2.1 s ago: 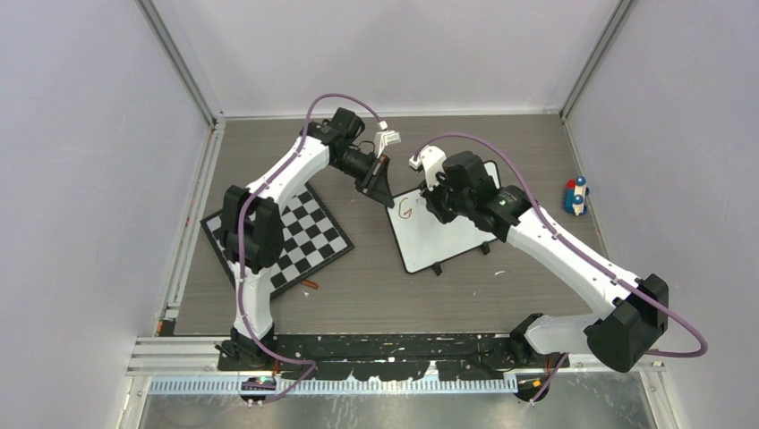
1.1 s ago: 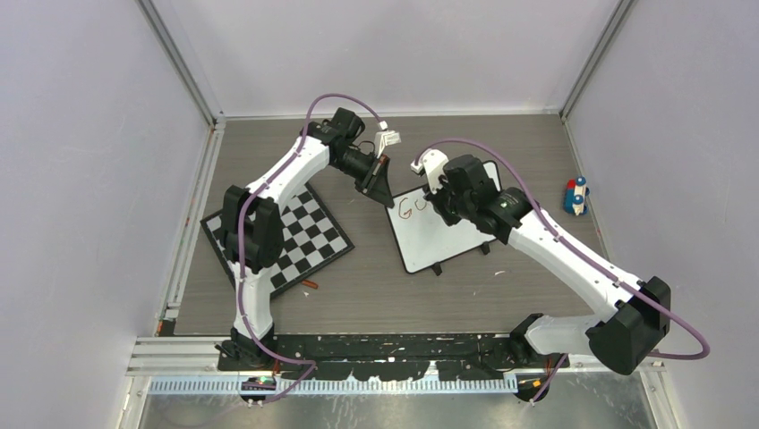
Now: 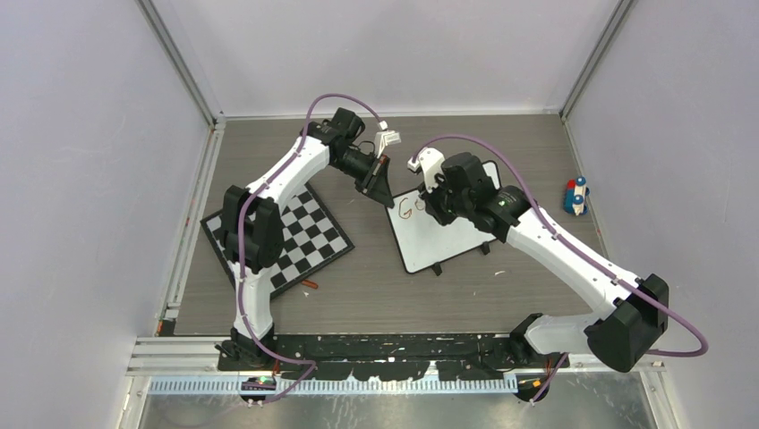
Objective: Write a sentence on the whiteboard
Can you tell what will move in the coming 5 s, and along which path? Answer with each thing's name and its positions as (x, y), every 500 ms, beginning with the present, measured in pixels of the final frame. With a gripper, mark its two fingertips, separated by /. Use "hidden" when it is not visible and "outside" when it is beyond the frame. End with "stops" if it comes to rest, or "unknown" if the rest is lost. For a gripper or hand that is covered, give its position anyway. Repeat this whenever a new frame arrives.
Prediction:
red-ink marker: (432, 204) (447, 196) (452, 196) (450, 196) (447, 199) (449, 199) (450, 199) (450, 197) (454, 195) stops
robot's right gripper: (429, 208)/(432, 206) (442, 202)/(445, 199) (448, 200)/(451, 198) (447, 201)/(450, 199) (444, 205)/(448, 203) (452, 206)/(456, 203) (451, 204)/(454, 202) (445, 204)/(449, 201) (452, 198)/(455, 196) stops

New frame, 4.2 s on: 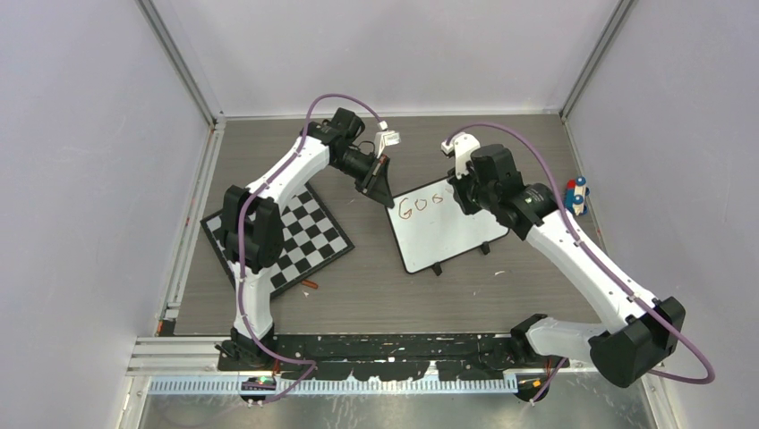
red-ink marker: (460, 194) (459, 196) (458, 197) (458, 198) (463, 191) (465, 184) (465, 190) (466, 196) (468, 200) (476, 195) (475, 191)
robot's right gripper: (457, 196)/(461, 194) (457, 199)/(461, 197) (453, 201)/(457, 199) (457, 204)/(460, 202) (463, 196)/(466, 194) (463, 187)/(467, 185) (461, 194)/(465, 192) (463, 203)/(467, 201) (467, 208)/(471, 205) (476, 201)/(479, 200) (474, 198)/(478, 196)

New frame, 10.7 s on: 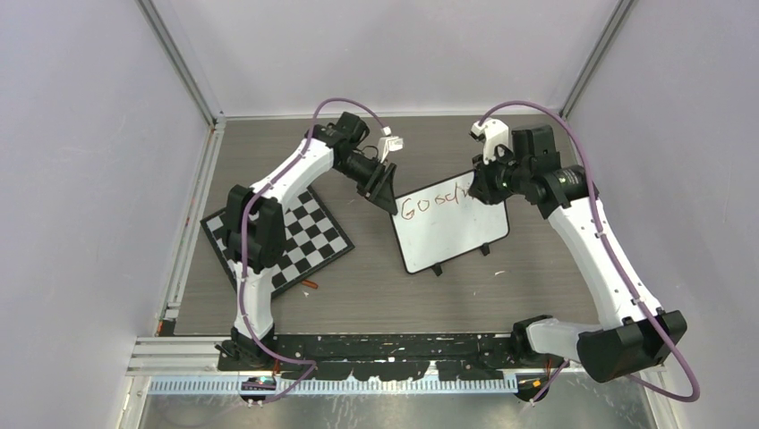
red-ink marker: (477, 190) (487, 187) (491, 187) (496, 188) (495, 188) (493, 183) (493, 181) (495, 194) stops
robot's right gripper: (473, 191)/(476, 189) (484, 189)/(487, 188) (493, 187)/(497, 185) (492, 191)/(496, 189) (491, 191)/(494, 190) (490, 184)/(493, 182) (490, 182)/(493, 181) (490, 199)/(493, 197) (491, 190)/(494, 188) (494, 187)/(497, 185) (490, 195)/(493, 193)

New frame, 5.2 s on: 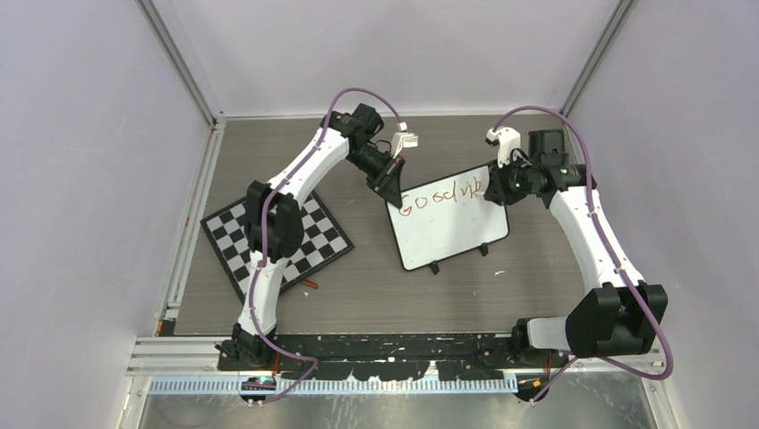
red-ink marker: (492, 193) (496, 190) (500, 187) (503, 184) (502, 182) (501, 184) (506, 184) (508, 175) (507, 177) (507, 181) (509, 187)
robot's right gripper: (487, 197)/(490, 195) (500, 191)/(503, 189) (495, 191)/(498, 189) (500, 188)/(503, 187) (497, 184)/(500, 183) (496, 191)/(499, 190) (501, 186)/(504, 184) (505, 177)/(509, 175) (505, 179)/(508, 177) (501, 184)/(504, 183) (505, 190)/(508, 188)

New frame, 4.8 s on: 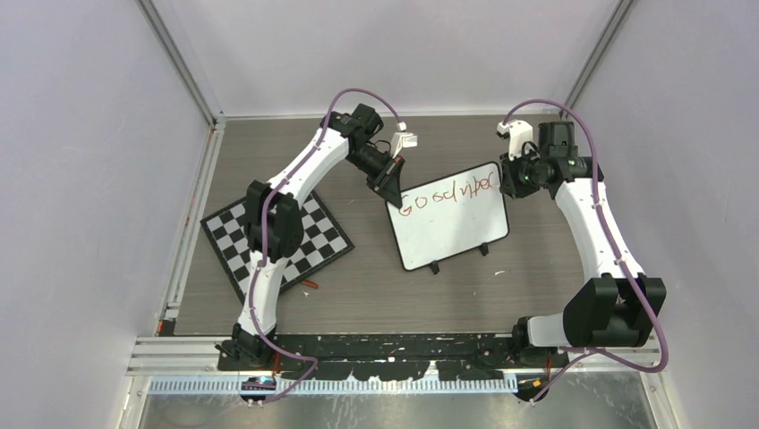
red-ink marker: (508, 186) (511, 188) (495, 195) (481, 202) (456, 229) (449, 231) (440, 232) (432, 233) (431, 231) (431, 228) (436, 222)
robot's left gripper: (402, 206)/(402, 207) (402, 206)/(403, 207) (402, 206)/(403, 207) (395, 210)/(401, 214) (365, 213)/(372, 217) (374, 216)/(382, 220) (388, 210)/(395, 215) (398, 210)/(400, 211) stops
robot's right gripper: (503, 190)/(506, 188) (506, 192)/(509, 190) (493, 198)/(496, 196) (479, 205)/(482, 203) (450, 236)/(453, 234) (445, 234)/(447, 232) (440, 229)/(443, 226) (429, 236)/(432, 233) (428, 234)/(430, 231) (430, 231)/(433, 229) (442, 224)/(445, 221)

